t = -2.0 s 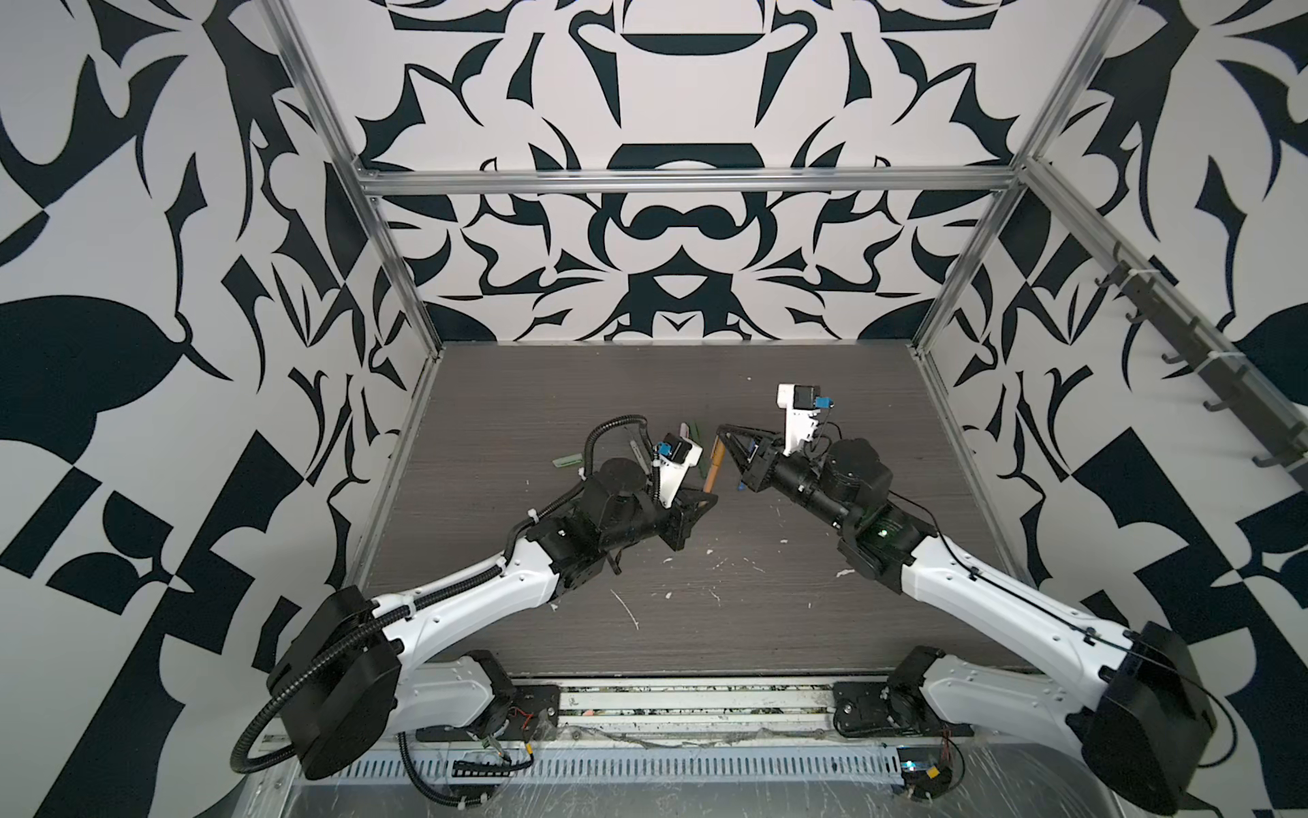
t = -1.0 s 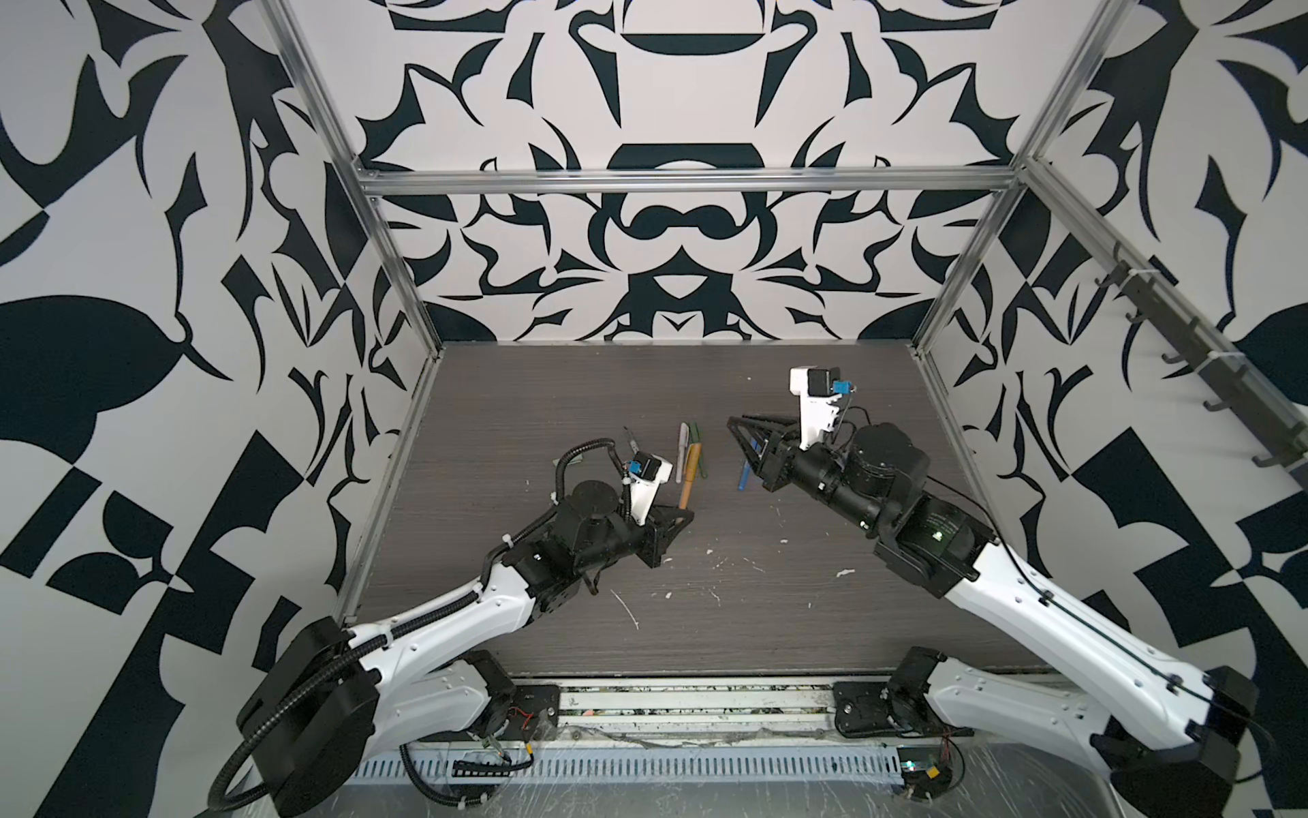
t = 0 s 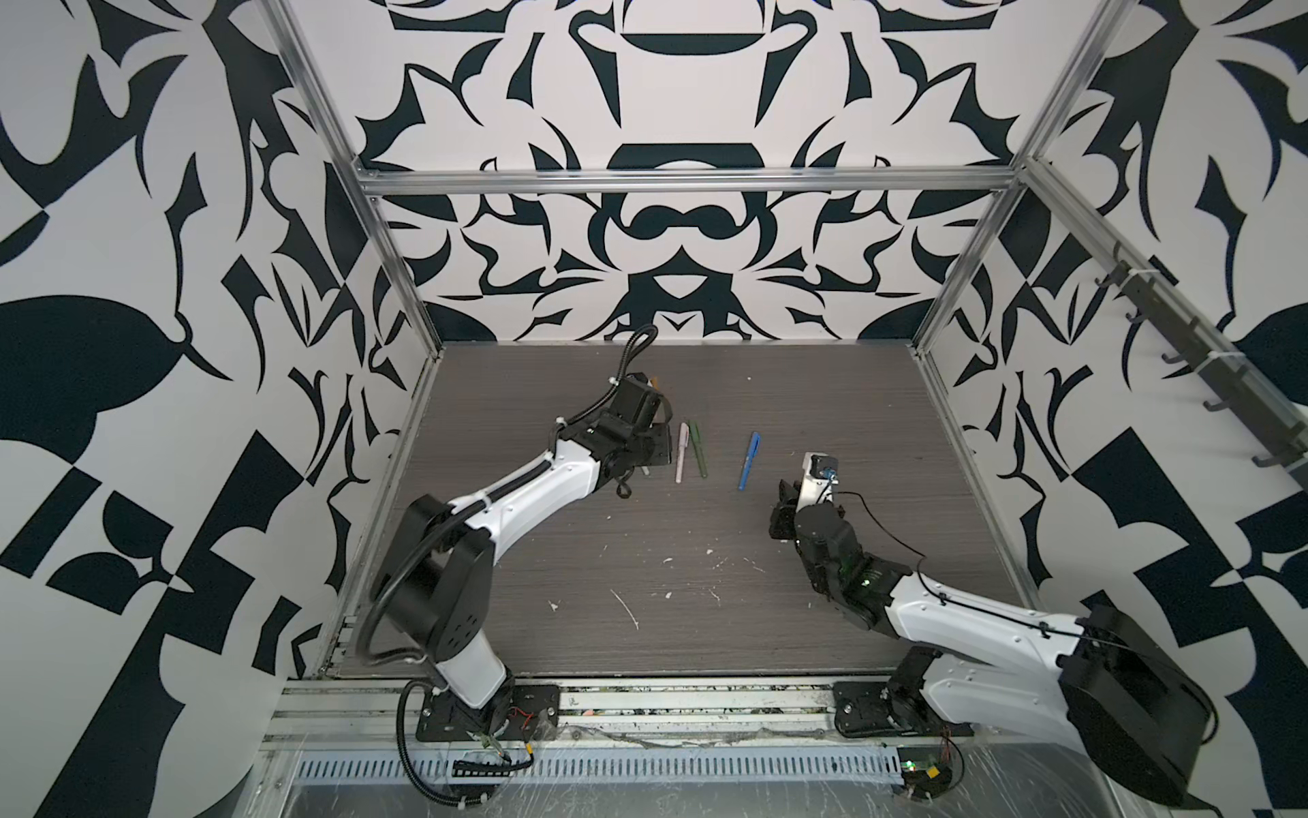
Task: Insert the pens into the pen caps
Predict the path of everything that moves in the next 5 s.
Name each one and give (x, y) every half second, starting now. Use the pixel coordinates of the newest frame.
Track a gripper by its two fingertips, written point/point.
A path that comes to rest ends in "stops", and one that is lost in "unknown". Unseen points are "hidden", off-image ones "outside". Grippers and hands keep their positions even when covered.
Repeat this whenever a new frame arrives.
orange capped pen: (656, 411) hidden hidden (674, 452) stops
robot's left gripper: (656, 443)/(660, 443) (671, 460)/(675, 459) (666, 463)/(673, 463) (664, 461)/(676, 461) (560, 425)/(587, 418) (574, 441)/(599, 434) (581, 471)/(604, 464) (568, 460)/(591, 454) (561, 463)/(582, 459) (559, 468)/(570, 466) (575, 473)/(585, 473)

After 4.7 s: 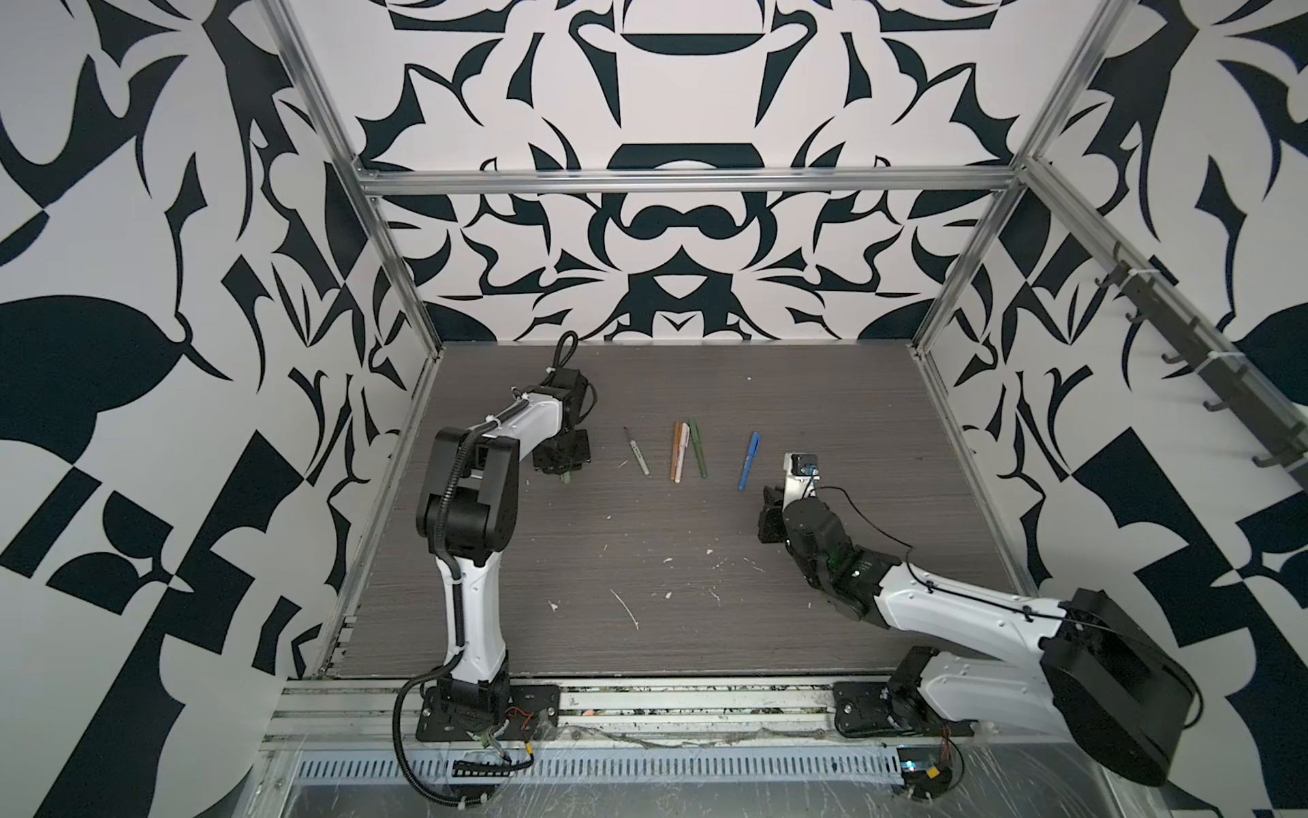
light green pen: (636, 452) hidden (636, 452) hidden (636, 452) (636, 452) hidden hidden (661, 464) (695, 485) (697, 489)
light green pen cap: (566, 470) hidden hidden (693, 532) stops
robot's left gripper: (561, 470)/(572, 469) (586, 489)/(596, 488) (674, 530)/(685, 532) (678, 510)/(702, 514) (633, 443)/(654, 443) (632, 455)/(643, 456) (617, 467)/(630, 469) (617, 467)/(621, 468) (660, 483)/(664, 484) (690, 511)/(693, 514) (691, 514)/(697, 519)
robot's right gripper: (765, 490)/(774, 490) (765, 490)/(774, 490) (776, 481)/(785, 482) (780, 482)/(790, 482) (778, 485)/(788, 486) (779, 484)/(788, 485) (779, 484)/(788, 485) (778, 485)/(787, 485) (737, 473)/(747, 472) (700, 478)/(709, 475) (692, 481)/(694, 481)

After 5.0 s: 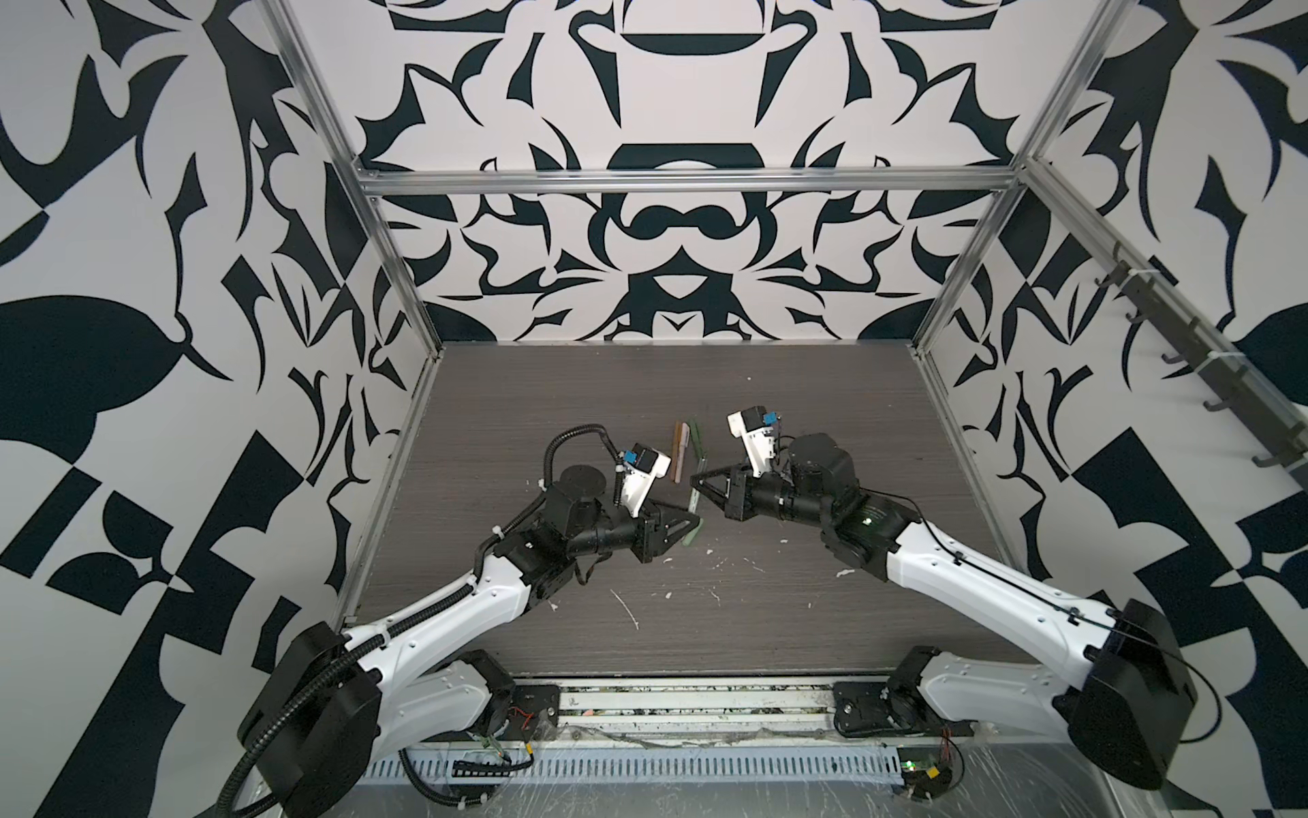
light green pen: (697, 489) (688, 489) (658, 487) (646, 498) (644, 504) stops
robot's left gripper: (690, 513)/(698, 520) (695, 512)/(699, 516) (666, 507)/(669, 508) (652, 524)/(656, 526) (651, 532)/(654, 535) stops
robot's right gripper: (692, 481)/(694, 481) (687, 483)/(689, 482) (706, 492)/(716, 491) (717, 528)/(728, 530) (702, 525)/(714, 530) (693, 520)/(704, 526) (692, 521)/(701, 526) (689, 522)/(697, 526) (683, 522)/(691, 524) (672, 520)/(681, 520) (681, 529)/(686, 529)

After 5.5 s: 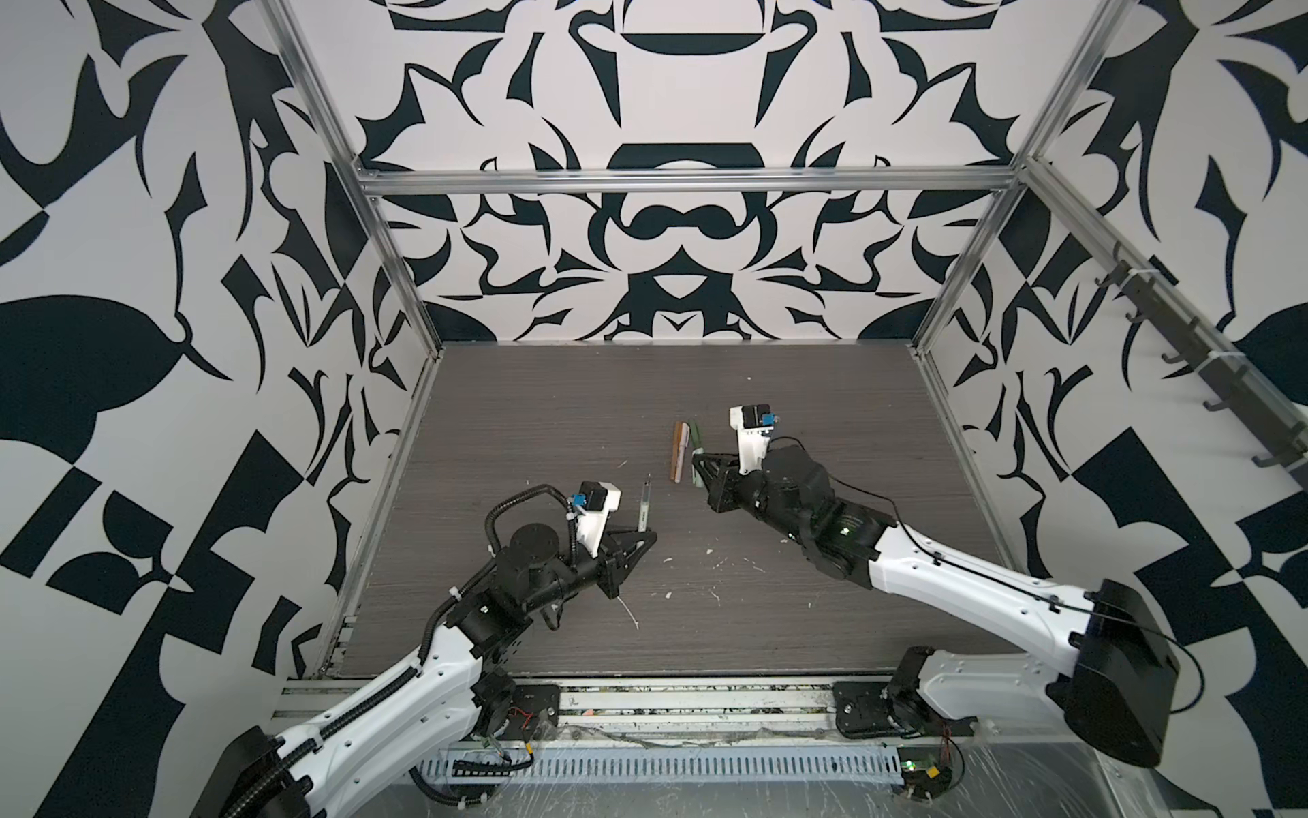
light green pen: (646, 505) (666, 507) (669, 502) (672, 497) (672, 493) (674, 493) (672, 489) (681, 473) stops
light green pen cap: (697, 466) (701, 421) (689, 438) (676, 454) (676, 452) (679, 452) (674, 460) (685, 446) stops
robot's left gripper: (652, 532)/(655, 535) (672, 535)/(675, 538) (675, 533)/(678, 536) (678, 526)/(681, 529) (680, 519)/(682, 522) (681, 519)/(684, 522) (681, 516)/(684, 519) (688, 508)/(691, 511) stops
robot's right gripper: (694, 460)/(699, 459) (698, 415)/(702, 413) (675, 433)/(679, 432) (674, 446)/(678, 444) (675, 444)/(678, 443) (678, 444)/(681, 443) (672, 455)/(675, 453) (678, 457)/(683, 455) (682, 468)/(692, 462) (692, 415)/(704, 411) (683, 429)/(687, 427)

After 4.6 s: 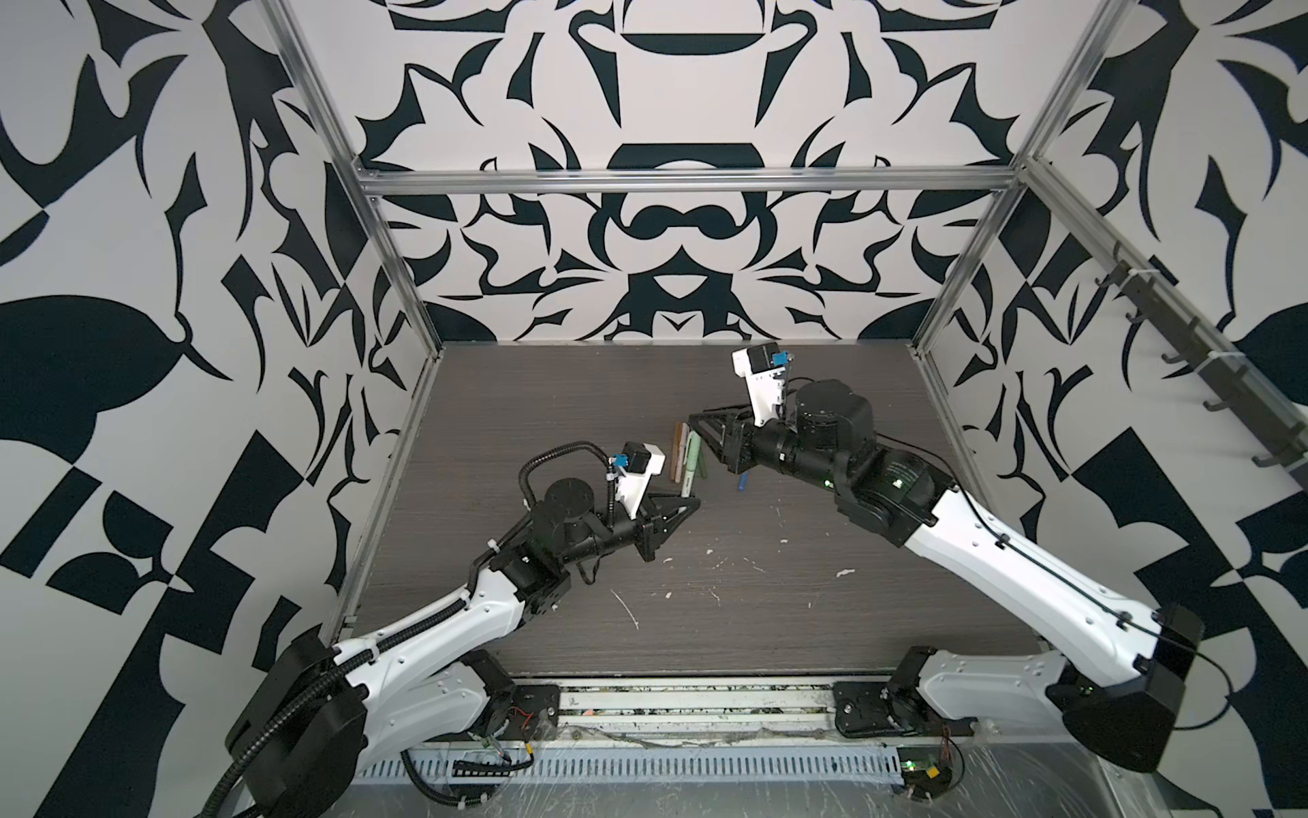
light green pen: (689, 472) (687, 477) (688, 470) (690, 462) (687, 462) (670, 471) (653, 463) (644, 440) hidden (662, 458) (662, 458)
light green pen cap: (693, 450) (691, 454) (692, 447) (695, 440) (693, 439) (674, 449) (655, 440) (646, 419) hidden (668, 436) (668, 436)
robot's left gripper: (695, 497)/(698, 500) (694, 501)/(697, 504) (691, 495)/(694, 498) (693, 484)/(697, 487) (694, 481)/(697, 484) (680, 508)/(683, 510) (654, 496)/(658, 497) (647, 470)/(652, 470) (650, 460)/(654, 460) (652, 469)/(658, 469) (651, 469)/(663, 468)
robot's right gripper: (688, 420)/(700, 416) (683, 430)/(686, 428) (683, 430)/(686, 429) (687, 424)/(690, 422) (690, 417)/(694, 416) (712, 398)/(722, 394) (760, 457)/(772, 456) (784, 491)/(797, 491) stops

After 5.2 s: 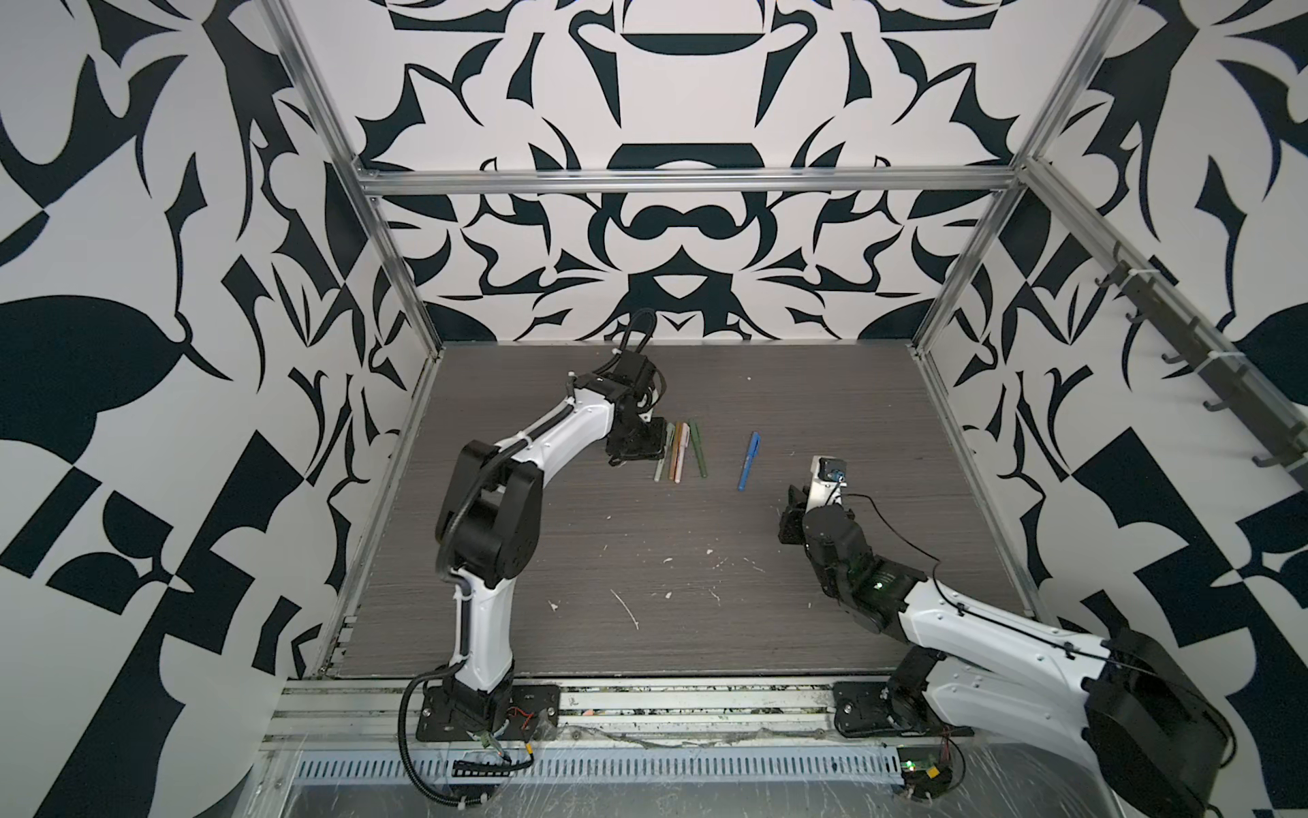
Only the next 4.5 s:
robot's left gripper: (648, 456)/(662, 456) (595, 454)/(644, 460) (526, 477)/(581, 469) (519, 480)/(574, 481) (498, 476)/(549, 477) (498, 455)/(547, 455) stops
robot's right gripper: (790, 489)/(801, 489) (778, 489)/(792, 489) (764, 458)/(817, 458) (775, 455)/(830, 447) (774, 465)/(826, 451) (786, 472)/(836, 455) (810, 485)/(859, 476) (829, 469)/(879, 470) stops

